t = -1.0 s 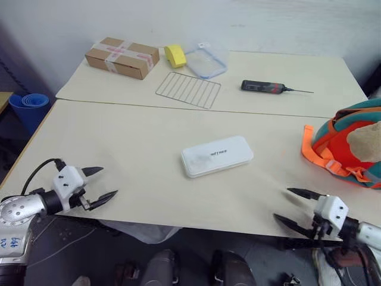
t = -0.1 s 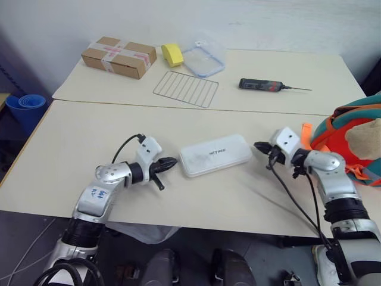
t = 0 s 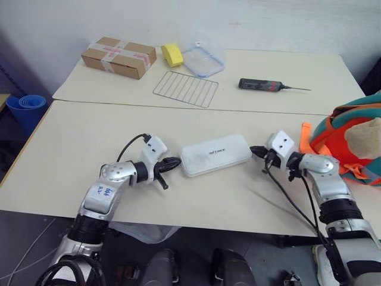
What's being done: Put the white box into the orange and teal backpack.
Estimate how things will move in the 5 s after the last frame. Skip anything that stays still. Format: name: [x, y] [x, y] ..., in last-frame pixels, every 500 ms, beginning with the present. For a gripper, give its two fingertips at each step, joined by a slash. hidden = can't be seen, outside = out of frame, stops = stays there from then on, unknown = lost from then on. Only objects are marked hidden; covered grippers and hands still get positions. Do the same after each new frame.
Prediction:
white box: [216, 155] [215, 163] [220, 167] [220, 167] [217, 167] [212, 168] [206, 169] [203, 169] [175, 157] [143, 136] hidden
orange and teal backpack: [354, 144] [354, 144] [354, 144] [354, 144] [354, 144] [354, 144] [354, 144] [349, 136] [330, 131] [276, 143] [278, 147]
beige plush bear keychain: [367, 141] [367, 141] [367, 141] [367, 141] [367, 141] [367, 141] [367, 141] [353, 129] [299, 107] [221, 129] [229, 144]
left gripper: [180, 159]/[181, 161] [178, 160]/[179, 162] [167, 167]/[173, 173] [184, 160]/[187, 156] [193, 163]/[198, 155] [190, 169]/[194, 164] [187, 175]/[190, 173] [184, 175]/[187, 172] [161, 165]/[164, 161] [138, 147]/[139, 142] [188, 147]/[188, 146]
right gripper: [250, 147]/[249, 149] [252, 166]/[252, 168] [270, 182]/[270, 184] [264, 174]/[263, 175] [275, 172]/[275, 177] [321, 191]/[319, 205] [366, 210]/[364, 234] outside [291, 145]/[287, 148] [234, 179]/[229, 182] [243, 183]/[238, 186]

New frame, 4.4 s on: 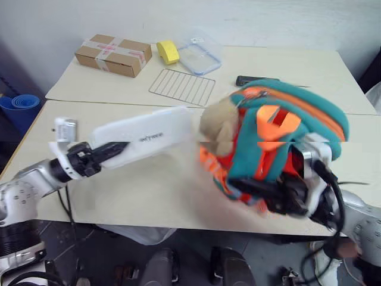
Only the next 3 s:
orange and teal backpack: [275, 142] [278, 146] [280, 150] [275, 148] [274, 144] [272, 143] [262, 141]
beige plush bear keychain: [219, 126] [228, 141] [236, 156] [237, 157] [233, 149] [242, 147] [183, 124]
left gripper: [129, 147]/[130, 142] [178, 147]/[178, 145] [227, 147]/[226, 149] [246, 132]/[243, 149] [206, 125]/[202, 154] [226, 137]/[227, 152] [174, 117]/[176, 125]
right gripper: [232, 178]/[227, 181] [241, 182]/[236, 185] [250, 186]/[245, 189] [251, 182]/[247, 185] [248, 173]/[244, 176] [246, 170]/[241, 173] [251, 167]/[247, 170]

